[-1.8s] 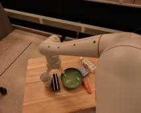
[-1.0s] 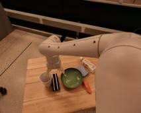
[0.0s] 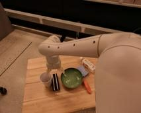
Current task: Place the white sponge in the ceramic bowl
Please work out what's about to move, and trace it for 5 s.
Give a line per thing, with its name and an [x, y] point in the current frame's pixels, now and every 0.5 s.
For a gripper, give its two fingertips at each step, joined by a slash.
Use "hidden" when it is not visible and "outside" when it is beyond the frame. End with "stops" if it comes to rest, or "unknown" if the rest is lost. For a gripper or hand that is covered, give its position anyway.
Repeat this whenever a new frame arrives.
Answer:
robot's right gripper: [49, 74]/[62, 73] [56, 66]/[68, 61] [65, 60]/[77, 54] [69, 60]/[81, 56] [76, 61]/[88, 58] [77, 62]/[89, 60] [83, 64]/[94, 62] [83, 65]/[93, 64] [80, 67]/[90, 64] [77, 69]/[87, 67] [78, 67]/[88, 66]

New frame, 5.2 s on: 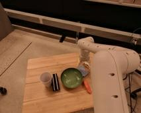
pale blue-white sponge: [83, 71] [83, 71] [82, 72] [82, 72] [83, 71] [82, 67] [78, 63] [73, 70] [72, 73] [71, 73] [73, 77]
white labelled bottle: [89, 65] [88, 64] [87, 63] [87, 63] [87, 62] stops
robot's right gripper: [78, 67]/[88, 65] [77, 69]/[87, 67] [77, 70]/[87, 69] [77, 71]/[86, 71] [81, 70]/[83, 70] [83, 64]/[84, 64] [76, 60]/[77, 60] [70, 68]/[71, 68] [69, 70]/[72, 70] [65, 70]/[76, 69] [64, 70]/[78, 69]

